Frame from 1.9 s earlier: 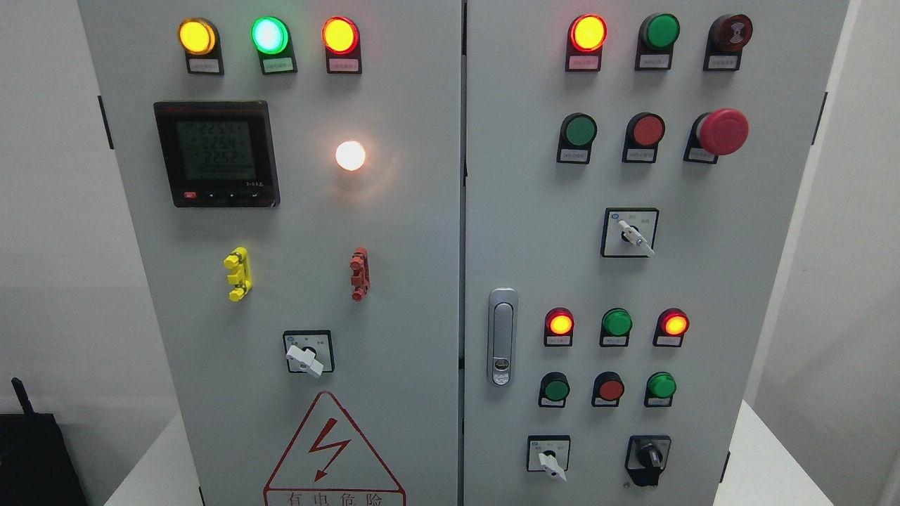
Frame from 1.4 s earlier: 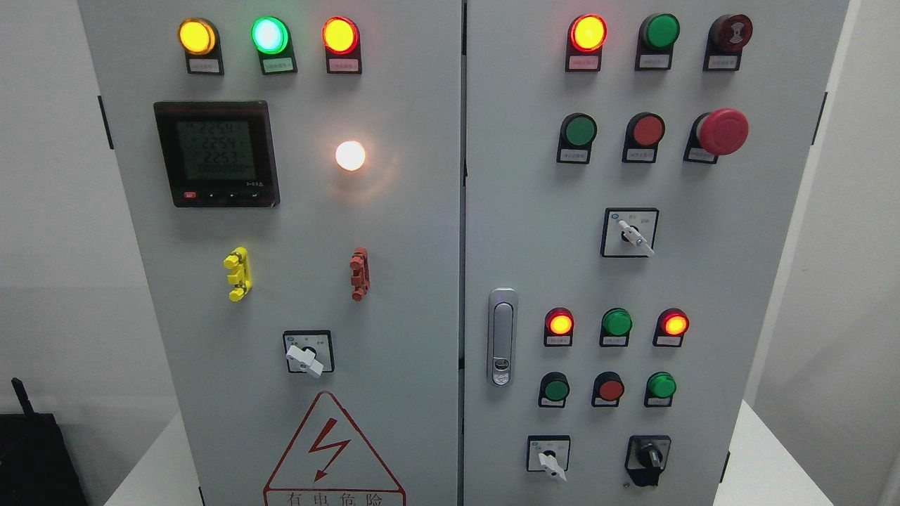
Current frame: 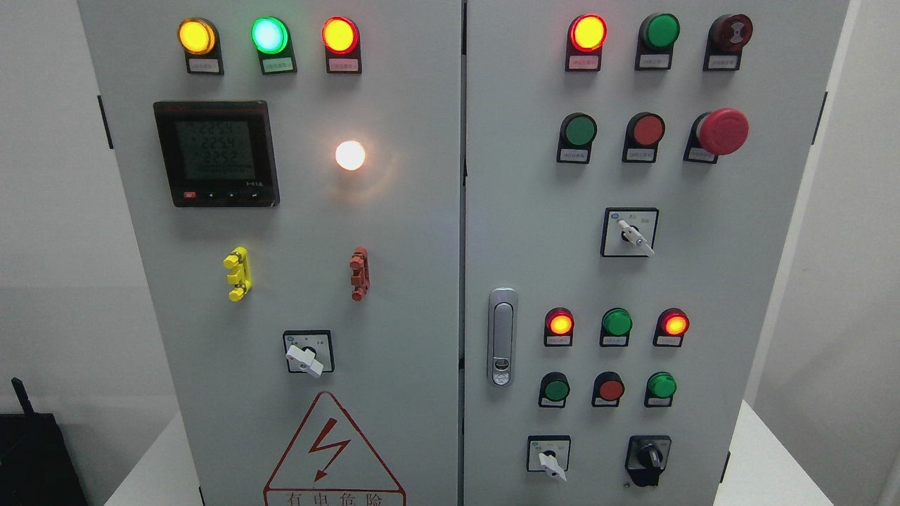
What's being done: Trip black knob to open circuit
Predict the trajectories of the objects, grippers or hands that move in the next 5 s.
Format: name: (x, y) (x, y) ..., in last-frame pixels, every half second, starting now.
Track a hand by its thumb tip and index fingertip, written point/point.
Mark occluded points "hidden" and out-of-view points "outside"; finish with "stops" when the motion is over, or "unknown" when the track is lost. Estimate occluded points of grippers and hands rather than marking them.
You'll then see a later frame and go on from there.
robot hand: outside (672, 505)/(683, 496) (667, 505)/(678, 485) (660, 505)/(670, 480) (657, 505)/(667, 479) (654, 505)/(663, 476) (652, 505)/(660, 475) (650, 505)/(658, 475) (647, 505)/(656, 476) stops

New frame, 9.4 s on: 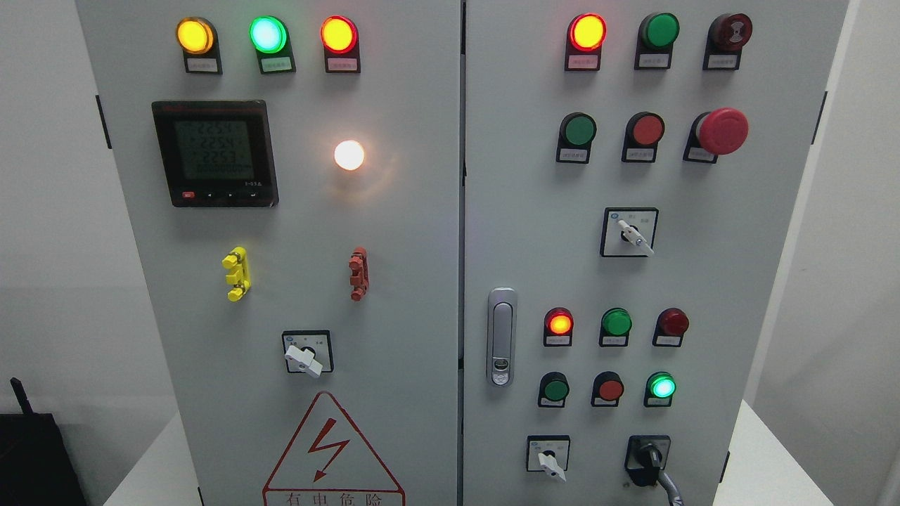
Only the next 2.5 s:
robot hand: (652, 505)/(661, 475) (667, 505)/(676, 481) (676, 505)/(686, 493) (681, 505)/(692, 500) outside outside

